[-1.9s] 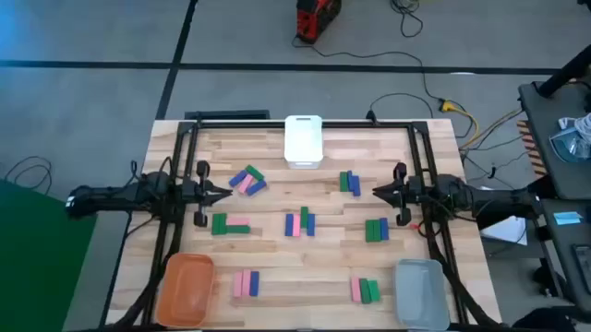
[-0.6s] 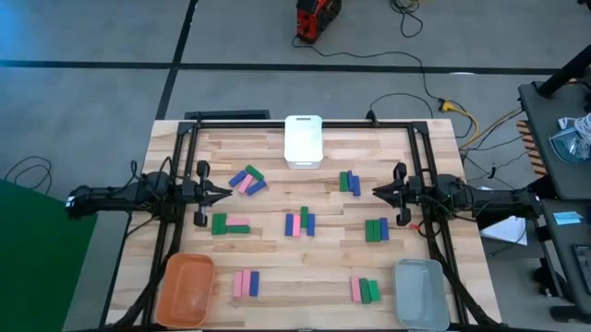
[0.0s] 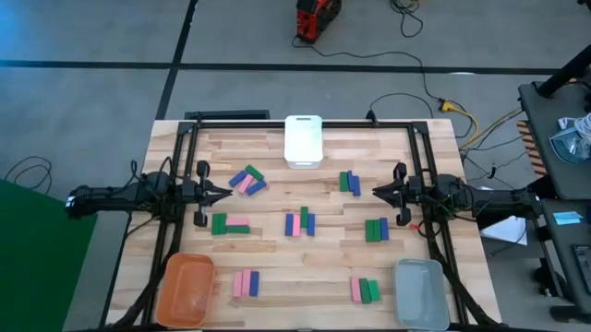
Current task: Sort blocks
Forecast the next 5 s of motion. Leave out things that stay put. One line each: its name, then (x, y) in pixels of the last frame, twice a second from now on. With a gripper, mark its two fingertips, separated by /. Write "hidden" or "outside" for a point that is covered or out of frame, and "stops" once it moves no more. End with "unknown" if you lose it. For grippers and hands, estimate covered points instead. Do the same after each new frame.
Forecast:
left gripper: (233, 191)/(233, 194) (229, 187)/(229, 189) (225, 182)/(225, 185) (221, 174)/(221, 176) (226, 170)/(226, 173) (235, 169)/(235, 172) (237, 169)/(237, 172) (234, 171)/(235, 174) (231, 172)/(233, 175) (232, 172)/(238, 179) (233, 172)/(240, 180)
right gripper: (372, 190)/(372, 193) (373, 189)/(373, 192) (374, 188)/(374, 190) (373, 180)/(373, 183) (362, 168)/(362, 172) (344, 167)/(344, 170) (339, 160)/(338, 163) (341, 158)/(340, 162) stops

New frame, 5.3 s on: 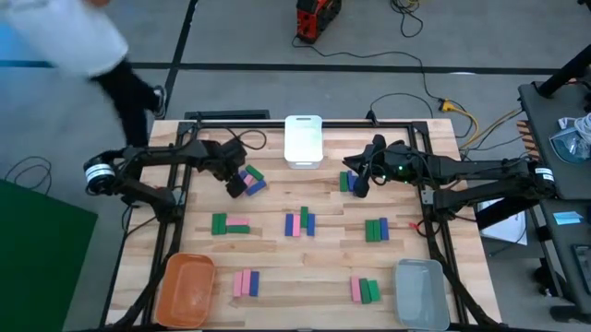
blue block: (237, 178) (237, 178) (238, 178) (239, 178) (249, 171) (266, 158) (282, 146) (291, 144) (294, 150) (297, 155) (297, 155)
left gripper: (234, 172)/(240, 181) (235, 173)/(240, 181) (235, 174)/(240, 181) (236, 175)/(241, 182) (247, 168)/(251, 174) (264, 155)/(267, 162) (281, 142)/(283, 150) (290, 140)/(290, 148) (292, 145)/(292, 153) (295, 149)/(295, 159) (293, 154)/(293, 165)

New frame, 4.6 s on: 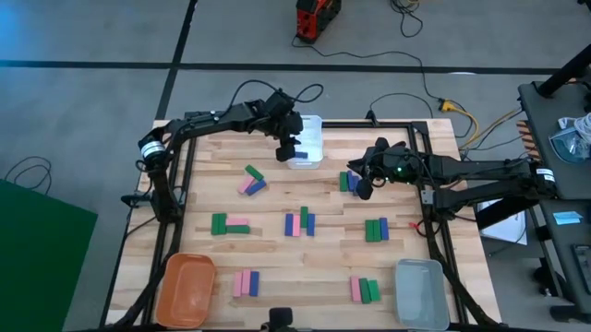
left gripper: (295, 148)/(295, 160) (292, 155)/(293, 166) (286, 163)/(287, 174) (266, 171)/(267, 182) (251, 170)/(253, 181) (243, 168)/(244, 179) (233, 163)/(235, 173) stops
right gripper: (348, 161)/(346, 165) (348, 162)/(346, 166) (348, 162)/(346, 166) (343, 163)/(341, 167) (325, 172)/(323, 178) (307, 188)/(306, 199) (304, 199)/(304, 213) (304, 203)/(303, 220) (303, 205)/(302, 226) stops

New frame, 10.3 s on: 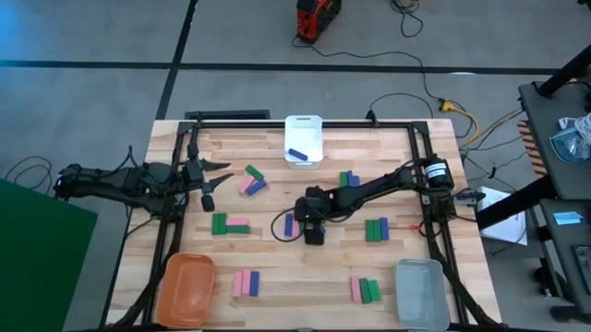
green block: (307, 220) hidden (371, 251) (396, 265) (410, 277) (413, 284) (415, 288) (418, 291) stops
left gripper: (232, 163)/(235, 173) (232, 163)/(235, 173) (234, 163)/(237, 173) (235, 159)/(238, 168) (239, 160)/(242, 168) (241, 160)/(244, 169) (243, 162)/(246, 171) (245, 163)/(248, 172) stops
right gripper: (307, 210)/(307, 231) (319, 203)/(322, 225) (361, 234)/(365, 257) (394, 253)/(400, 277) (408, 265)/(413, 290) (411, 271)/(415, 297) (414, 275)/(418, 300) (416, 279)/(422, 303) (419, 282)/(425, 306) stops

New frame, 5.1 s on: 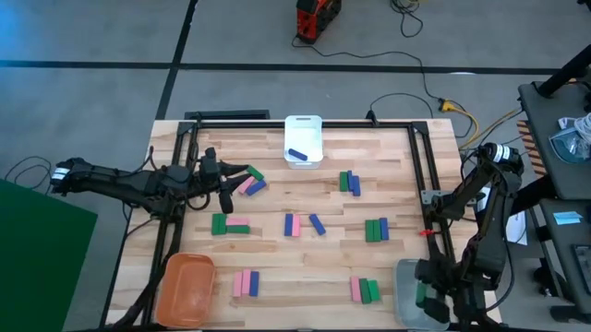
green block: (421, 293) (420, 283) stops
left gripper: (249, 165)/(252, 173) (250, 166)/(253, 174) (251, 167)/(254, 176) (252, 167)/(254, 176) (252, 167)/(255, 176) (253, 168)/(256, 177) (257, 170)/(259, 179) (261, 168)/(263, 177) (255, 172)/(259, 180) (239, 177)/(246, 184) (231, 180)/(241, 186)
right gripper: (423, 281)/(420, 305) (425, 273)/(416, 295) (426, 270)/(416, 292) (420, 266)/(419, 290) (398, 239)/(395, 265) (368, 198)/(357, 223) (355, 175)/(349, 196) (353, 174)/(347, 195) (355, 163)/(347, 182) (364, 152)/(352, 167) (372, 148)/(358, 161)

